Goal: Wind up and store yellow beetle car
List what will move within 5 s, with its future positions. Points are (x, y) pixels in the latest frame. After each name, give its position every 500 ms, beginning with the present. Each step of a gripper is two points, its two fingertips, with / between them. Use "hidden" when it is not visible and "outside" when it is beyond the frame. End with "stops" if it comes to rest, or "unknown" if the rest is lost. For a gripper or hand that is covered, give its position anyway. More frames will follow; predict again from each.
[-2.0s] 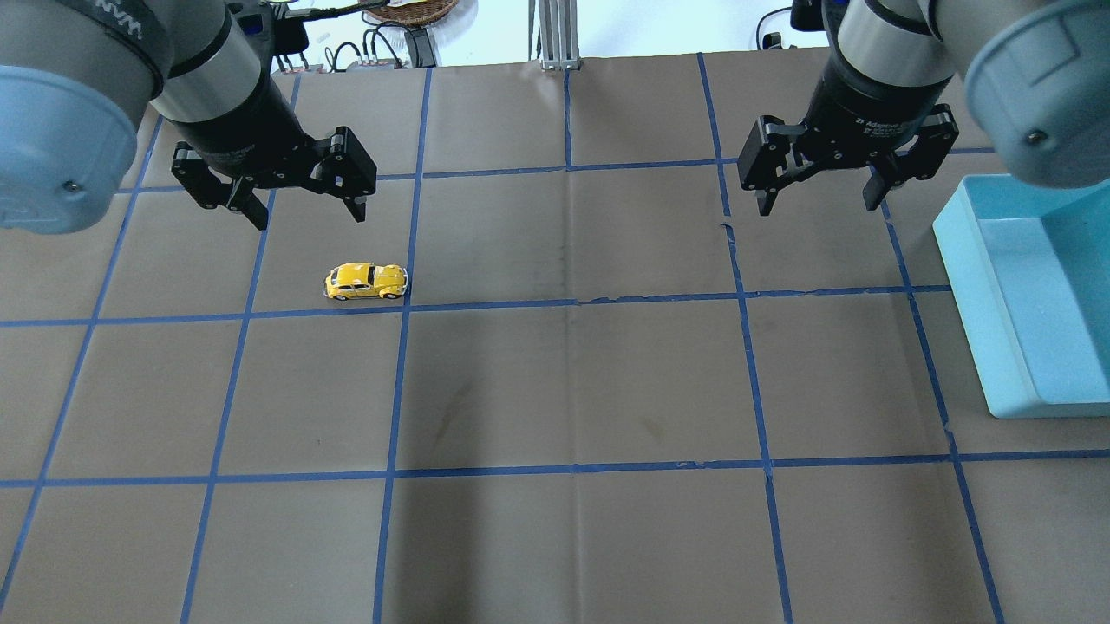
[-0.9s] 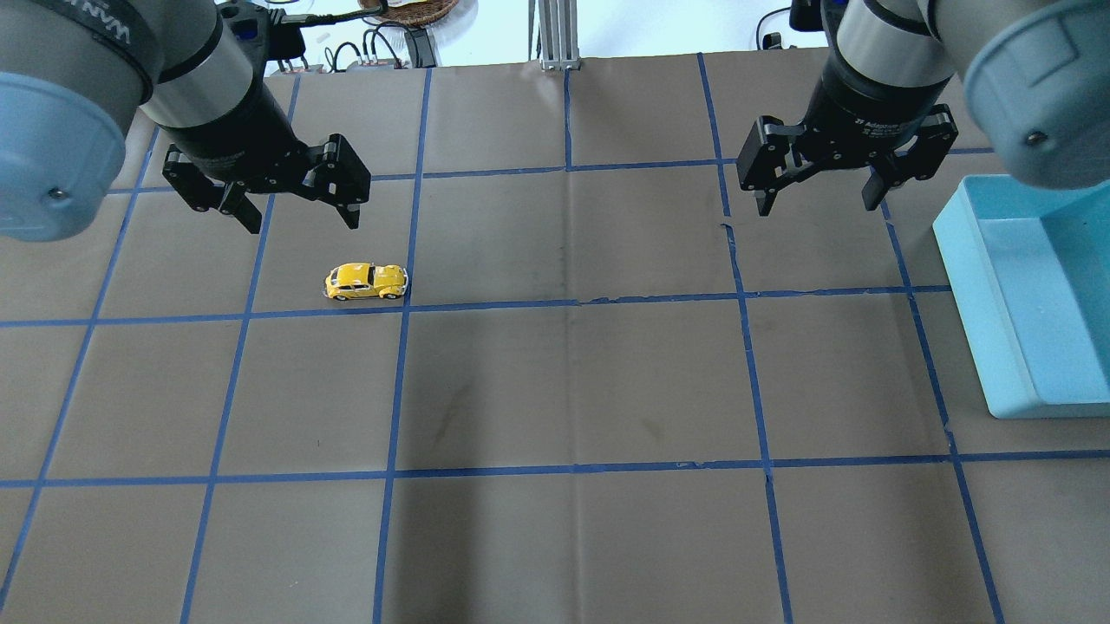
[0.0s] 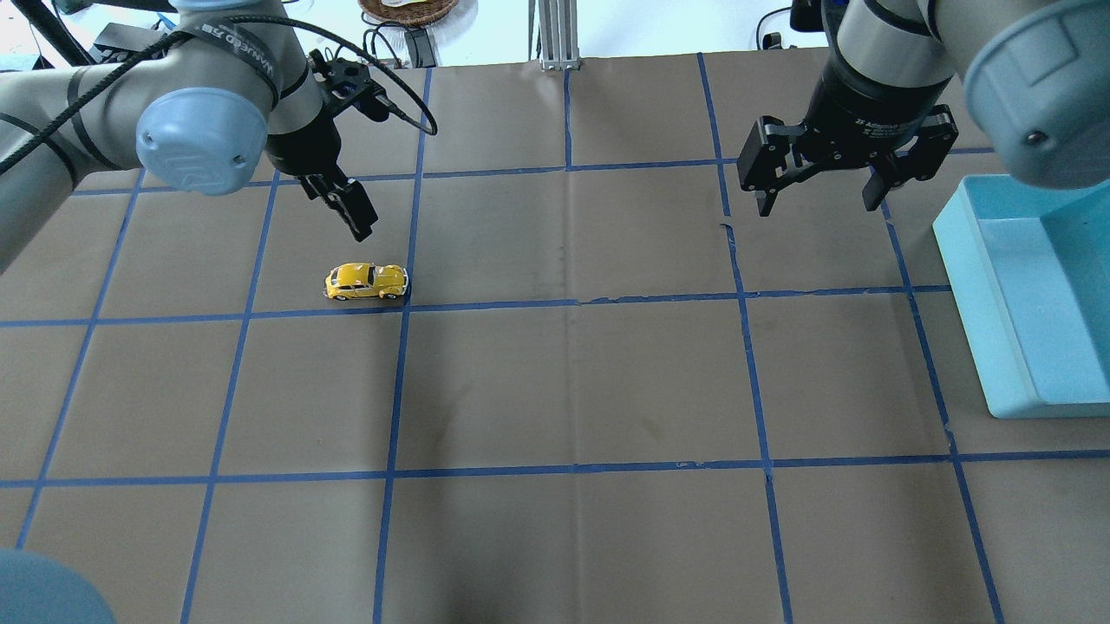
robot's left gripper: (311, 198)/(358, 235) (310, 223)/(338, 266) (323, 241)/(344, 284) (338, 239)/(347, 289) (351, 246)/(352, 297) (350, 264)/(347, 311) (350, 272)/(348, 298) stops

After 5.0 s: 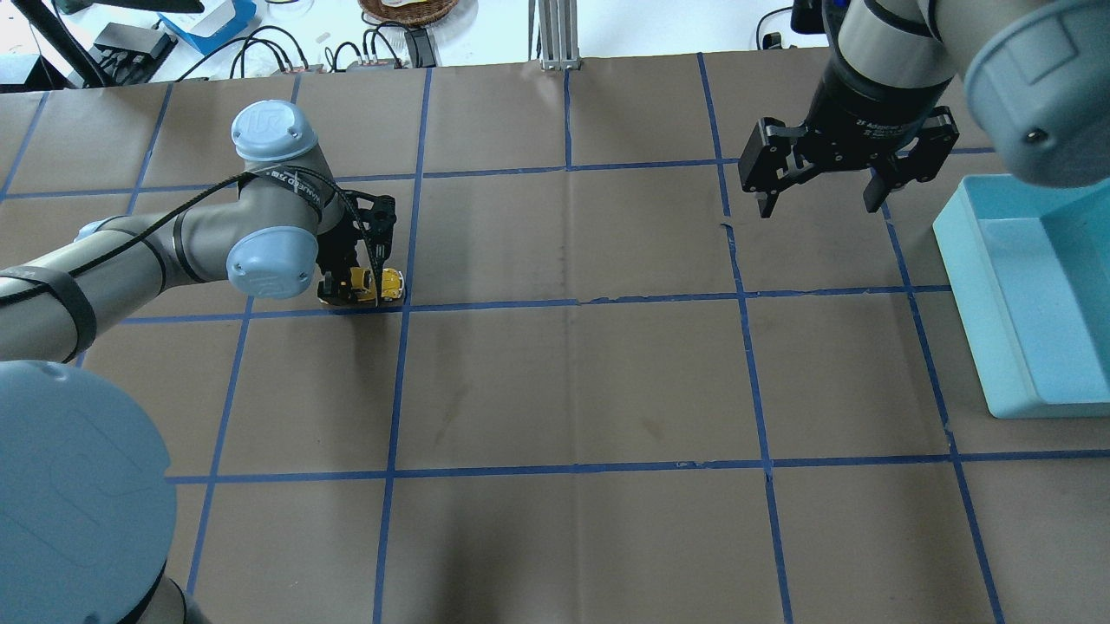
yellow beetle toy car: (361, 284) (355, 286) (344, 286) (331, 287) (314, 288) (297, 289) (279, 291) (270, 293) (257, 294) (245, 296) (235, 297)
robot's left gripper: (348, 276)/(345, 301) (341, 278)/(339, 303) (327, 279)/(325, 304) (319, 279)/(316, 304) (300, 278)/(297, 303) (279, 279)/(275, 305) (263, 282)/(258, 307) (256, 284)/(251, 310) (241, 285)/(236, 311) (228, 287)/(223, 312) (214, 290)/(208, 316)

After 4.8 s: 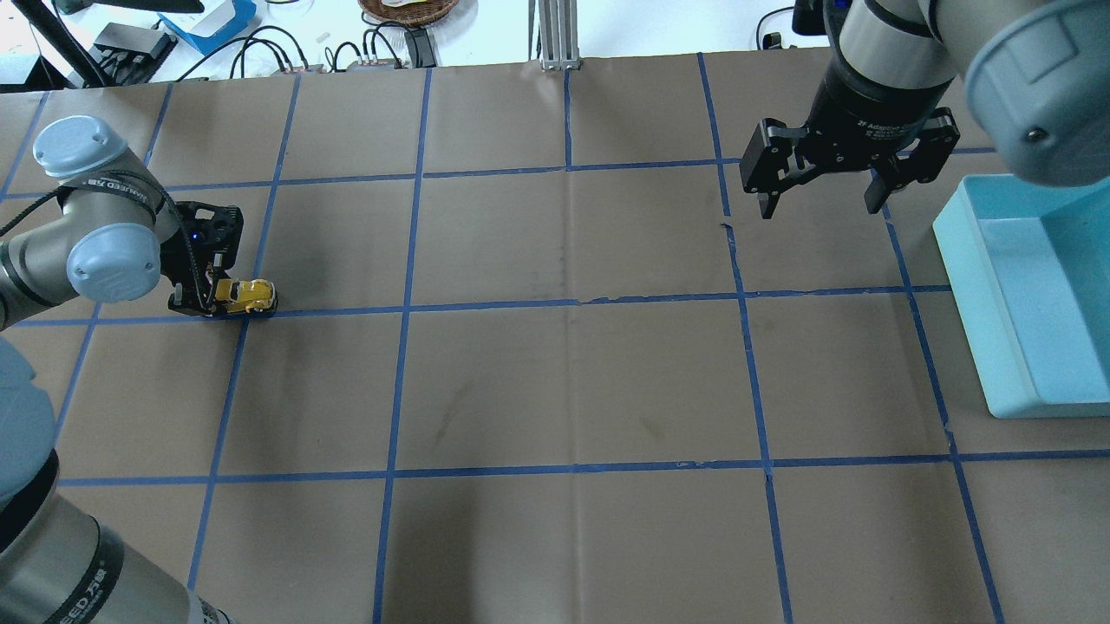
yellow beetle toy car: (236, 296) (247, 297) (331, 289) (507, 268) (754, 235) (906, 195) (965, 167) (981, 158) stops
robot's left gripper: (220, 289)/(214, 314) (209, 280)/(201, 319) (203, 255)/(194, 307) (233, 216)/(242, 268) (307, 192)/(349, 231) (353, 209)/(416, 220) (338, 222)/(410, 214) (323, 208)/(399, 194) (301, 206)/(382, 191) (283, 215)/(369, 199) (271, 221)/(359, 205)
robot's right gripper: (767, 211)/(865, 207) (767, 211)/(865, 206) (767, 211)/(865, 207) (768, 211)/(865, 206) (768, 211)/(865, 206) (768, 211)/(865, 207) (768, 211)/(865, 207) (768, 210)/(865, 206) (781, 202)/(877, 195) (866, 188)/(941, 156) (935, 172)/(976, 122)

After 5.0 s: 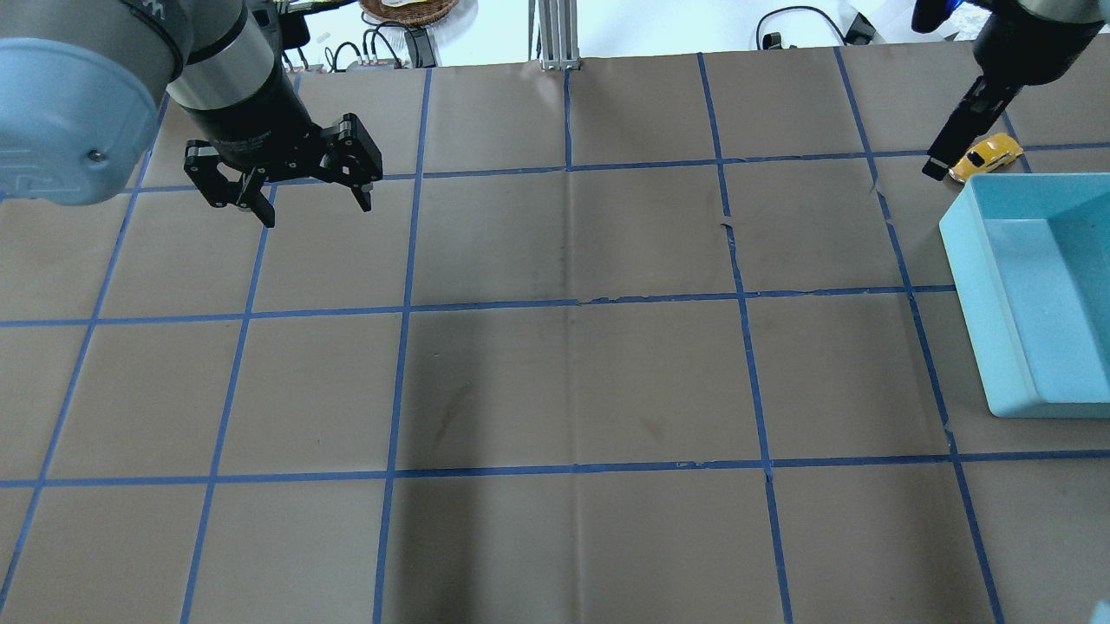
yellow beetle toy car: (985, 156) (985, 156) (985, 156) (985, 156) (985, 156) (985, 156) (985, 156) (986, 155) (994, 148) (1028, 108) (1058, 76)
robot's left gripper: (272, 221)/(360, 205) (259, 229)/(350, 212) (254, 236)/(346, 231) stops
robot's right gripper: (932, 174)/(975, 125) (1005, 140)/(1010, 83) (1032, 130)/(1012, 77) (1038, 124)/(996, 81) (1051, 122)/(1003, 85) (1040, 143)/(992, 108) (1018, 172)/(971, 139) (1007, 178)/(963, 145) (999, 171)/(974, 152) (1031, 129)/(1007, 108) (1059, 92)/(1043, 65)

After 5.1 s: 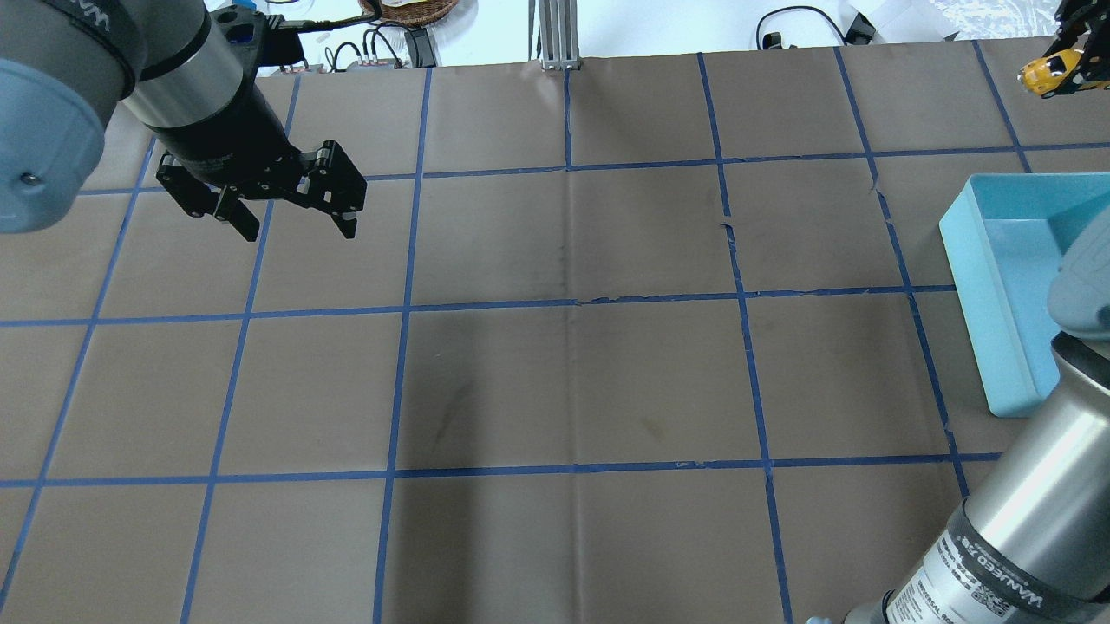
yellow beetle toy car: (1063, 71) (1075, 84) (1083, 141) (1081, 211) (1086, 257) (1077, 281) (1065, 290) (1060, 294) (1056, 298) (1052, 303) (1048, 307)
robot's left gripper: (254, 236)/(345, 232) (254, 236)/(344, 232) (252, 237)/(343, 233) (230, 237)/(321, 231) (230, 238)/(322, 232) (232, 238)/(323, 232) (235, 238)/(326, 232) (238, 238)/(328, 231) (240, 238)/(330, 231) (241, 243)/(330, 235) (241, 248)/(331, 240)
robot's right gripper: (1063, 88)/(1050, 60) (1060, 91)/(1070, 68) (1060, 135)/(1086, 126) (1060, 203)/(1091, 203) (1066, 252)/(1099, 252) (1049, 265)/(1082, 263) (1034, 274)/(1067, 270) (1030, 280)/(1063, 276) (1028, 280)/(1067, 275) (1030, 270)/(1088, 263) (1065, 245)/outside

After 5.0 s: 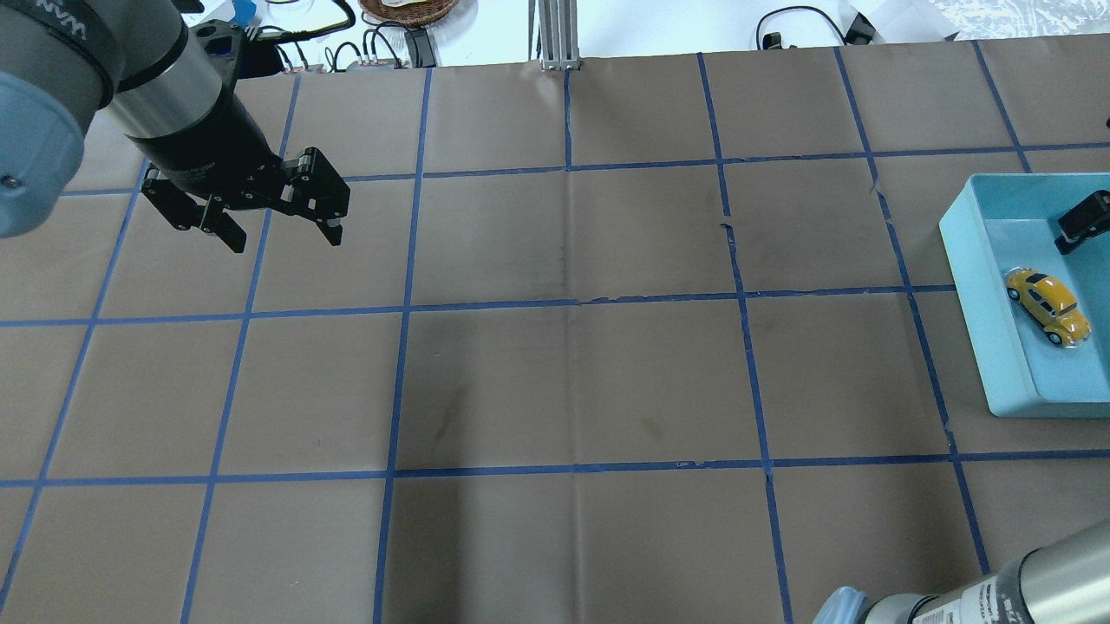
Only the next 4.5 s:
robot's right gripper: (1063, 246)/outside (1105, 219)/outside (1043, 163)/outside (922, 125)/(1011, 112) (800, 140)/(892, 133) (716, 177)/(809, 175) (720, 216)/(815, 213) (746, 222)/(842, 218) stops

